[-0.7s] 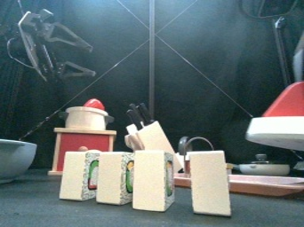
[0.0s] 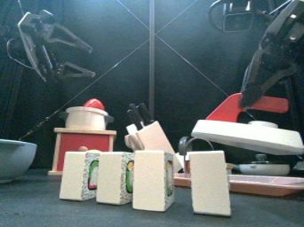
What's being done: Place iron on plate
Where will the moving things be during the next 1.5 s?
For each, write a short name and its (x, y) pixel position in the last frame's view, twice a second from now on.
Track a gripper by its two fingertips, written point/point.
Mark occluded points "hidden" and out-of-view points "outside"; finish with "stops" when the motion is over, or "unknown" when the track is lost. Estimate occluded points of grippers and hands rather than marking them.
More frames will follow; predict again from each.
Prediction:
red and white toy iron: (247, 127) (246, 140) (246, 156) (247, 161)
right gripper: (243, 107)/(244, 101) (241, 121)/(241, 115) (238, 130)/(234, 126) (234, 128)/(228, 127)

